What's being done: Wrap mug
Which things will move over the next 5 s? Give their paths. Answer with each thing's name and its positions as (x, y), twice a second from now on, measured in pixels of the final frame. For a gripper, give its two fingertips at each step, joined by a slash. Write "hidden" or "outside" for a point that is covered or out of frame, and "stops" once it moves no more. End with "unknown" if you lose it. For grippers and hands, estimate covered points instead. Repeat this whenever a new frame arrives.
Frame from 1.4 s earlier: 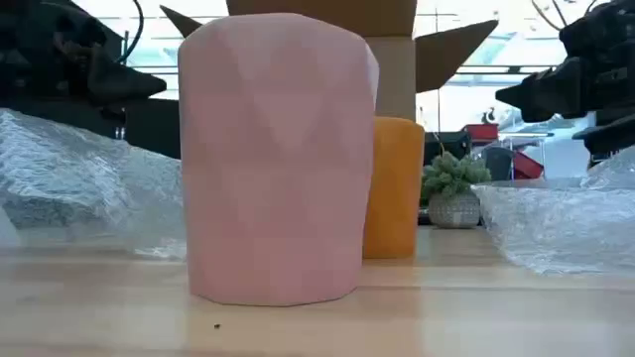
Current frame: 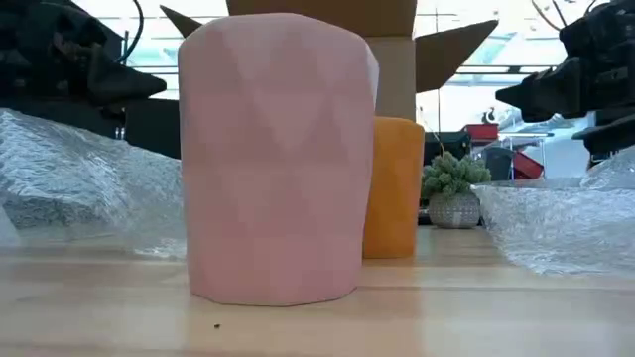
bubble wrap sheet: (97, 188) (97, 188) (97, 188) (97, 188) (97, 188) (97, 188) (97, 188) (97, 188) (97, 188) (96, 195) (90, 162)
open cardboard box: (324, 117) (324, 117) (324, 117) (324, 117) (324, 117) (327, 117) (331, 117) (346, 118) (352, 119) stops
left gripper: (164, 86)/(166, 84) (164, 86)/(166, 84) (164, 86)/(166, 84) (164, 86)/(166, 84) (164, 86)/(166, 84) (150, 82)/(159, 75) (126, 75)/(148, 59) (106, 92)/(131, 58) (90, 120)/(104, 76) (76, 161)/(85, 136) (90, 130)/(95, 122)

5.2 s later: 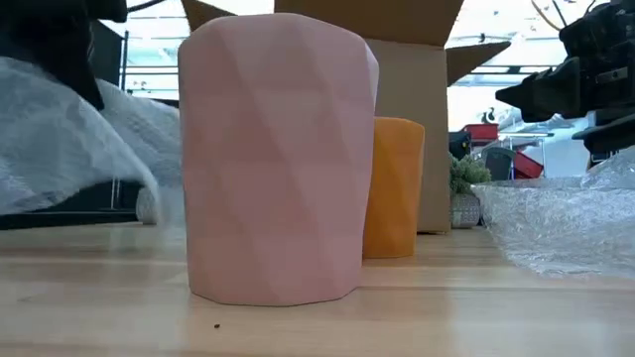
bubble wrap sheet: (87, 145) (85, 160) (83, 175) (81, 187) (81, 188) (81, 188) (81, 188) (81, 186) (79, 183) (78, 180) (78, 176)
left gripper: (98, 110)/(102, 107) (93, 109)/(97, 105) (87, 109)/(92, 103) (80, 107)/(86, 100) (70, 102)/(76, 97) (59, 99)/(67, 94) (65, 97)/(72, 92) outside outside outside outside
right gripper: (496, 96)/(497, 93) (502, 67)/(507, 95) (507, 39)/(518, 97) (497, 14)/(511, 92) (422, 4)/(439, 58) (283, 0)/(307, 20) (121, 27)/(172, 58) outside outside outside outside

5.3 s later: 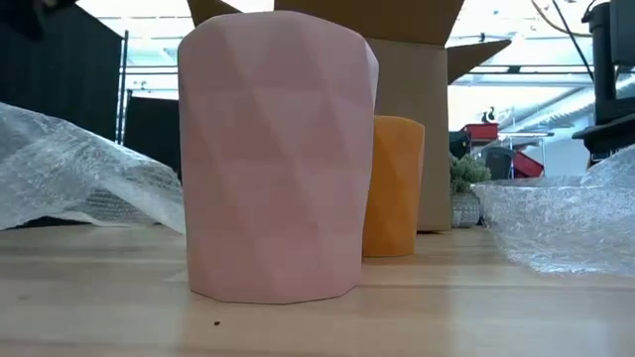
pink faceted mug: (277, 159) (277, 159) (277, 159) (277, 159) (277, 159) (277, 159) (277, 159) (275, 157) (267, 149) (258, 140) (252, 142)
bubble wrap sheet: (79, 173) (79, 175) (79, 213) (79, 217) (79, 221) (79, 227) (79, 249) stops
left gripper: (34, 40)/(42, 30) (63, 134)/(77, 121) (97, 198)/(107, 188) (130, 208)/(138, 200) (162, 218)/(168, 212) (142, 201)/(149, 195) (116, 221)/(122, 215) (158, 164)/(166, 157) (177, 131)/(186, 118) (196, 98)/(205, 80) (201, 89)/(216, 71)
right gripper: outside (25, 94)/(69, 104) (139, 183)/(189, 159) (182, 150)/(222, 138) (225, 116)/(256, 118) (233, 109)/(263, 114) (241, 100)/(270, 105) (273, 64)/(298, 69) outside outside (518, 38)/(527, 40)

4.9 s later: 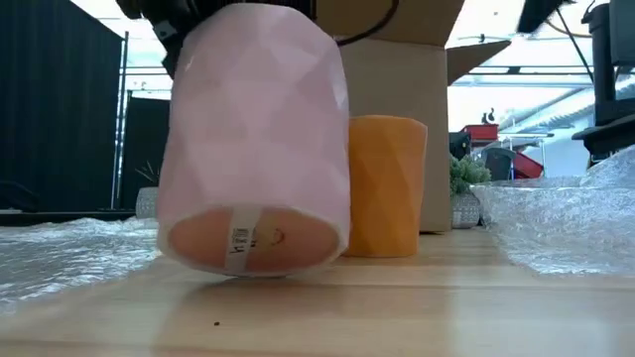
pink faceted mug: (255, 143) (239, 137) (136, 69) (92, 140) (65, 182) (63, 182) stops
bubble wrap sheet: (79, 252) (79, 252) (79, 252) (84, 257) (87, 260) (87, 260) (87, 260) (87, 260) (87, 257) (84, 235) (75, 167)
left gripper: (203, 97)/(218, 79) (193, 55)/(206, 38) (124, 10)/(137, 0) (104, 94)/(116, 86) (88, 122)/(103, 120) (81, 78)/(103, 85) outside outside outside outside outside
right gripper: (519, 31)/(528, 32) (512, 69)/(523, 73) (493, 59)/(500, 63) (409, 81)/(423, 101) (358, 99)/(373, 122) (351, 98)/(359, 114) (317, 65)/(326, 80) (284, 32)/(293, 46) (272, 22)/(281, 36) (287, 42)/(297, 57) outside

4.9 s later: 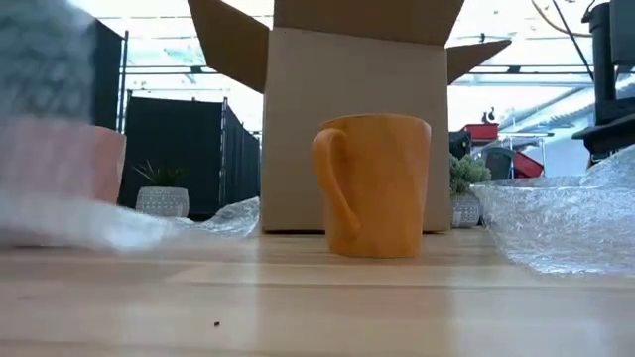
pink faceted mug: (60, 181) (60, 182) (60, 182) (60, 182) (60, 182) (61, 182) (56, 180) (30, 176) (7, 172) stops
bubble wrap sheet: (71, 169) (91, 160) (100, 160) (102, 165) (103, 171) (107, 174) (107, 170) (101, 167) (97, 167) stops
left gripper: outside (113, 89)/(120, 83) (114, 86)/(121, 80) (116, 80)/(123, 74) (117, 74)/(124, 67) (90, 156)/(113, 147) (84, 168)/(114, 158) (60, 144)/(89, 135) (33, 116)/(63, 109) (28, 96)/(58, 91) (27, 85)/(57, 80)
right gripper: outside (217, 54)/(224, 62) (219, 66)/(225, 74) (221, 87)/(227, 94) (223, 107)/(229, 113) (219, 100)/(234, 110) (215, 91)/(237, 105) (213, 86)/(237, 101) stops

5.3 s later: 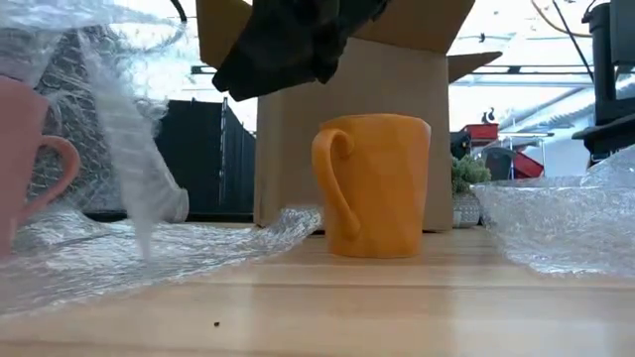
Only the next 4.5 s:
bubble wrap sheet: (95, 169) (95, 169) (95, 169) (95, 172) (95, 183) (93, 189) stops
left gripper: (30, 87)/(60, 81) (35, 97)/(65, 91) (35, 97)/(65, 91) (35, 100)/(65, 94) (31, 113)/(61, 106) (20, 114)/(48, 107) (20, 114)/(48, 107) (21, 125)/(49, 118) (23, 157)/(48, 147) (24, 168)/(48, 158)
right gripper: (212, 84)/(236, 100) (253, 0)/(273, 28) (174, 25)/(203, 54) (175, 50)/(185, 44) (155, 77)/(181, 79) (146, 90)/(179, 99) (147, 92)/(179, 99) (150, 94)/(183, 100) (156, 94)/(188, 100) (155, 93)/(188, 99)

